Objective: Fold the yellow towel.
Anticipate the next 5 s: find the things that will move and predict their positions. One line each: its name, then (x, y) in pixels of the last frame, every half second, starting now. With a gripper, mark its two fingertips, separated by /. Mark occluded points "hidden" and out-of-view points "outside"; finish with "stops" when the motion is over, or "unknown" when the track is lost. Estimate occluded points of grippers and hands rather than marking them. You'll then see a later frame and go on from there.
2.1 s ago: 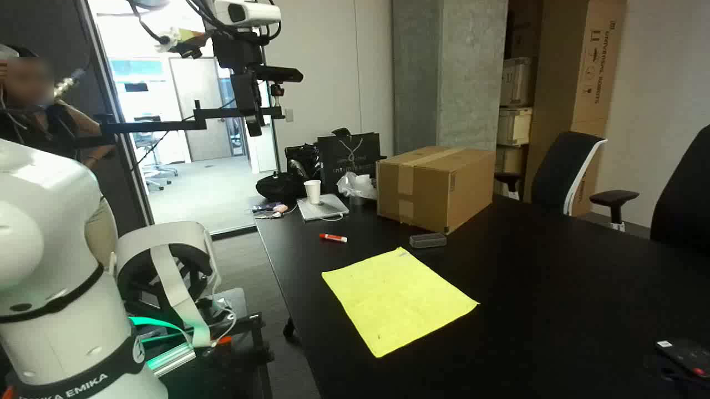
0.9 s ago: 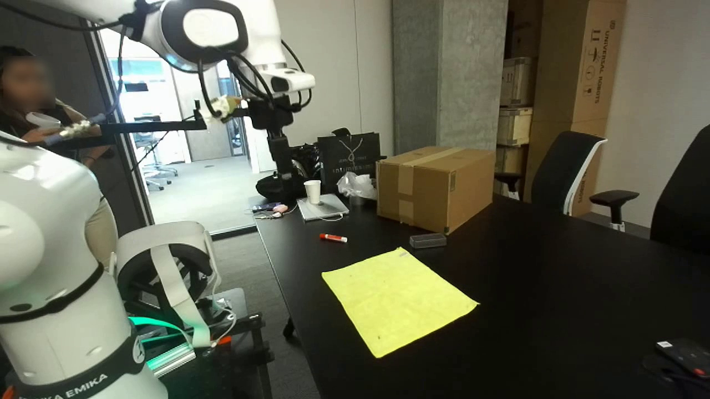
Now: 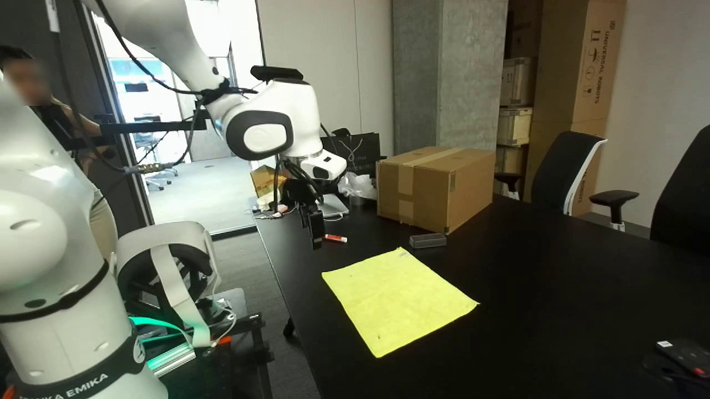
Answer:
gripper: (318, 246)/(307, 227) (319, 272)/(314, 248) (323, 303)/(321, 278) (337, 324)/(336, 300) (355, 314)/(355, 290) (361, 315)/(362, 290) (366, 325)/(368, 299) (367, 335)/(369, 308) (373, 348)/(377, 319) (375, 360)/(379, 330) (376, 360)/(380, 330)

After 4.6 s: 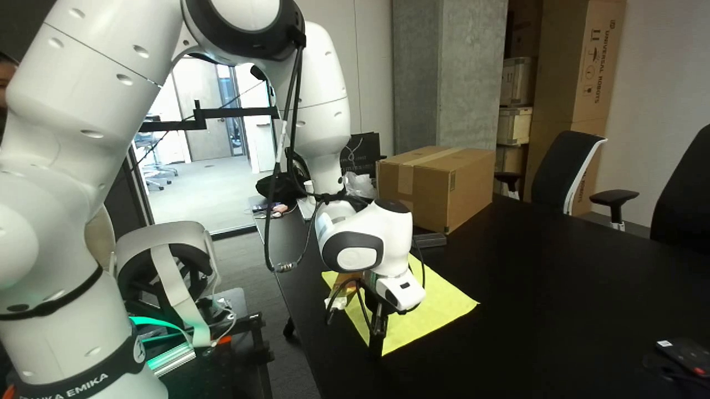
yellow towel: (397, 299) (397, 301) (396, 303) (396, 306) (394, 313) (395, 314) (398, 311) (403, 309) (411, 308) (420, 309) (420, 310)
gripper: (376, 360)/(380, 330) (376, 360)/(380, 331) (375, 354)/(377, 337) (365, 354)/(367, 343) (349, 356)/(350, 354) (352, 346)/(353, 345) (376, 316)/(376, 314) (401, 297)/(402, 295) (428, 307)/(428, 306) (449, 296)/(449, 295) (447, 305)/(447, 291)

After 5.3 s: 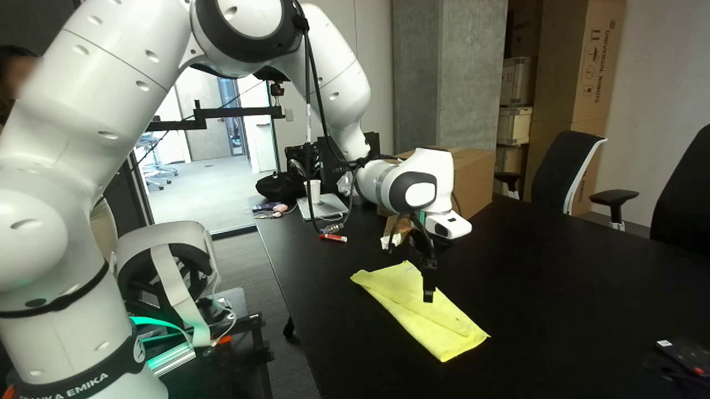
gripper: (430, 302)/(428, 283) (375, 273)/(367, 260) (348, 253)/(333, 244) (352, 251)/(331, 246) (362, 263)/(339, 259) (365, 277)/(339, 273) (365, 282)/(338, 278) (366, 283)/(340, 280) (370, 282)/(343, 280) (376, 285)/(349, 282) (376, 286)/(359, 284)

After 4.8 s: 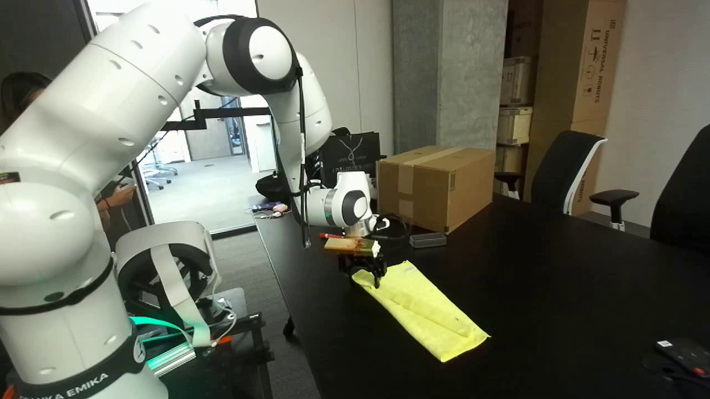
gripper: (377, 287)/(354, 284) (377, 285)/(360, 284) (376, 288)/(355, 286) (376, 285)/(361, 284) (379, 282)/(364, 281) (378, 283)/(360, 282) (378, 277)/(362, 277) (373, 275)/(369, 275) (373, 273)/(372, 273) (381, 261)/(380, 261) (397, 241)/(397, 241)

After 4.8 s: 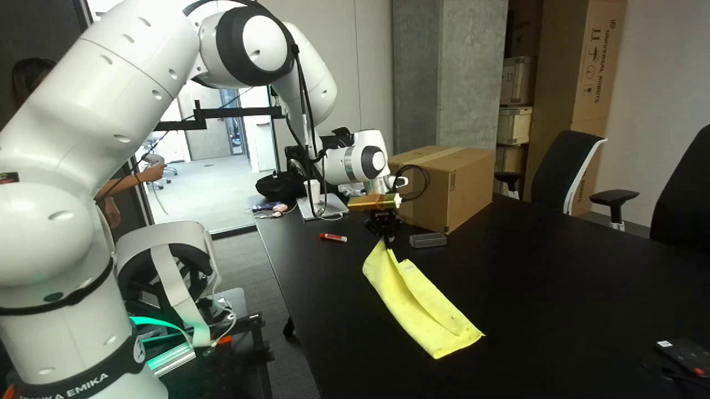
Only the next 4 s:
gripper: (391, 249)/(390, 249) (405, 239)/(405, 239) (417, 251)/(416, 251) (424, 250)/(423, 250) (426, 241)/(411, 241) (447, 230)/(423, 228) (414, 213)/(400, 208) (370, 192)/(367, 188) (322, 184)/(327, 181)

